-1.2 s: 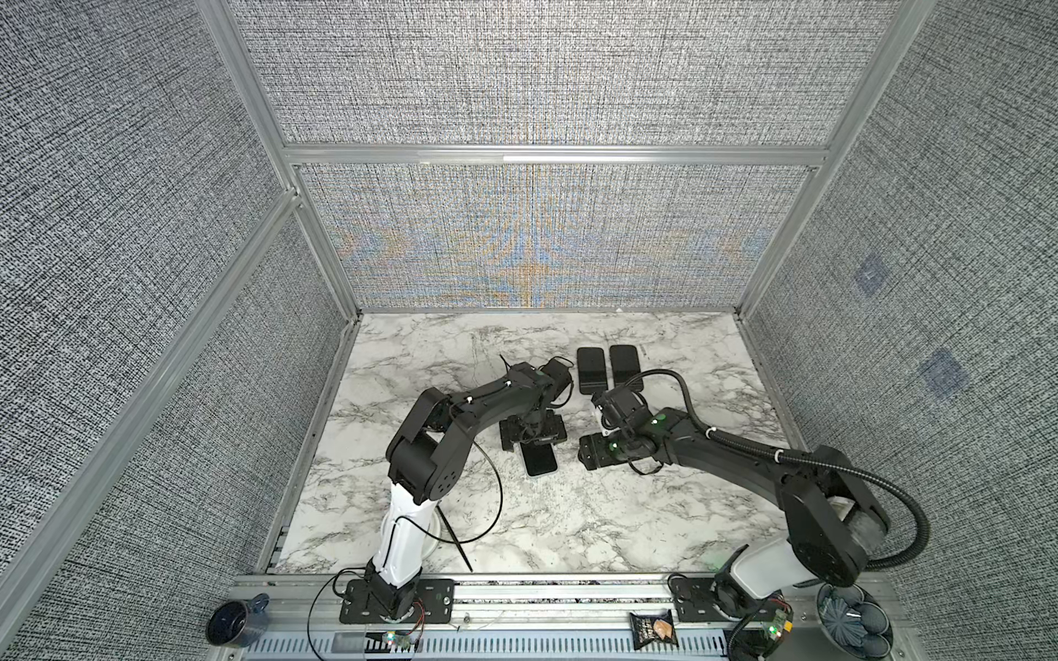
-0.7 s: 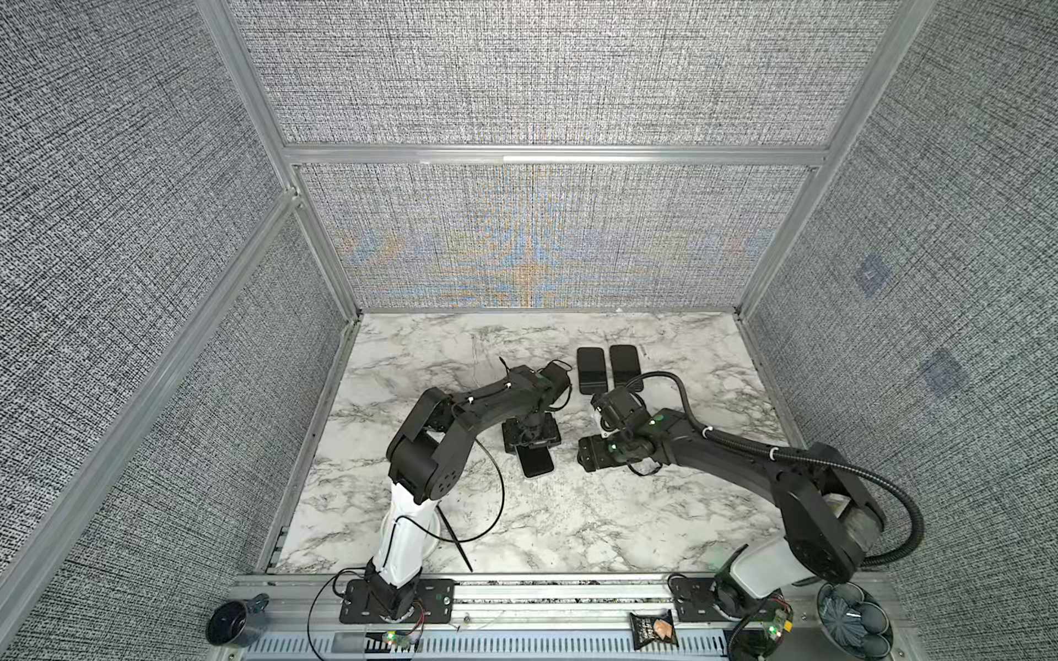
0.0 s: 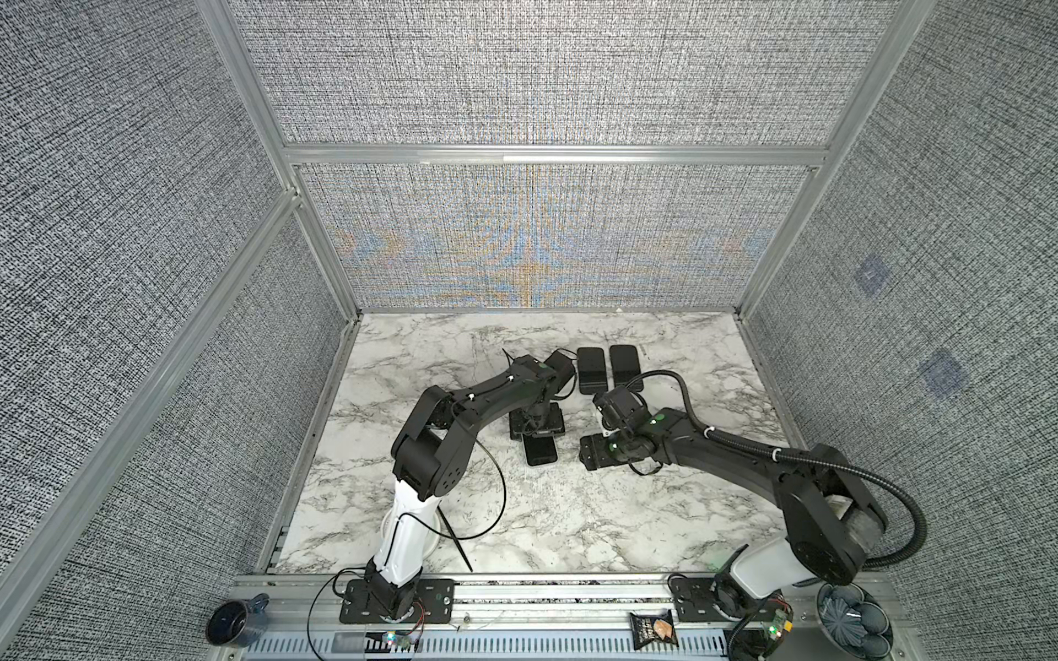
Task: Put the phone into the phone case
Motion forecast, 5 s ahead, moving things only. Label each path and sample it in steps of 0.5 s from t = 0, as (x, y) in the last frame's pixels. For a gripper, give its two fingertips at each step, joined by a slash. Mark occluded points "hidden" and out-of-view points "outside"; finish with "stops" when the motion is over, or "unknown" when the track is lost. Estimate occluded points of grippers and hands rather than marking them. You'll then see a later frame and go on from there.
black phone in case: (539, 441) (541, 403) (546, 383) (551, 372) stops
robot's left gripper: (522, 438)/(551, 436) (527, 401)/(555, 400) (531, 380)/(558, 381) (539, 371)/(564, 371) (540, 369)/(565, 368) (539, 377)/(564, 375) (538, 376)/(568, 373) (540, 376)/(569, 372) (538, 386)/(568, 382) (539, 408)/(569, 405) (548, 402)/(576, 401)

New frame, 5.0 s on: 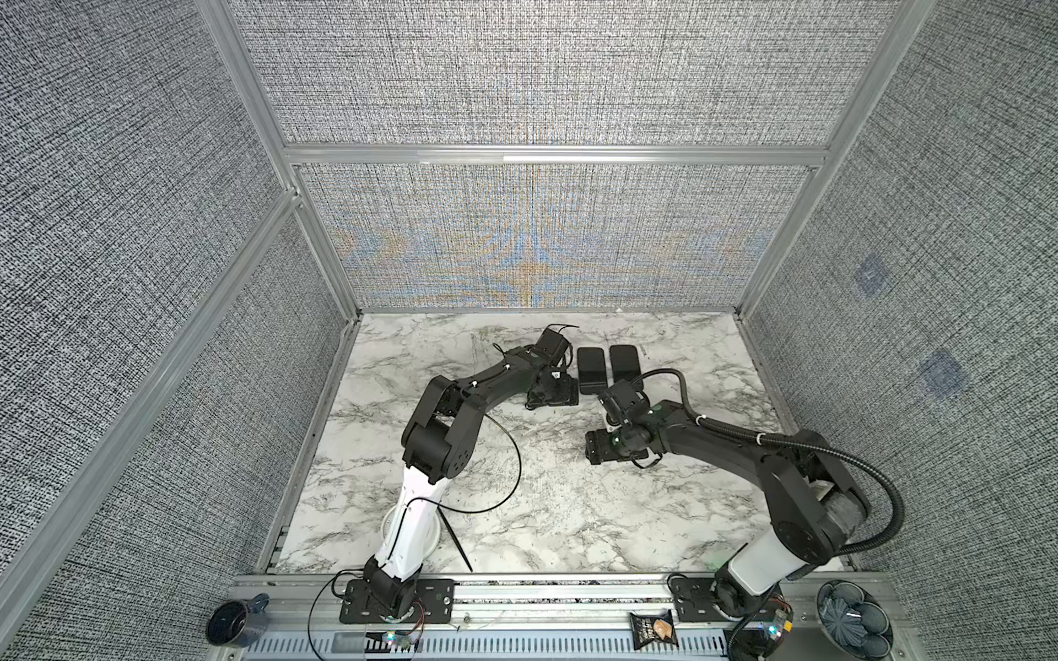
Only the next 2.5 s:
robot's left gripper: (548, 402)/(576, 400) (550, 398)/(578, 397) (545, 397)/(574, 395) (474, 382)/(515, 387) (379, 396)/(420, 394) (377, 403)/(416, 396)
robot's right gripper: (587, 454)/(619, 451) (588, 454)/(620, 451) (588, 435)/(621, 431) (635, 415)/(668, 406) (652, 415)/(692, 405) (664, 398)/(705, 396)

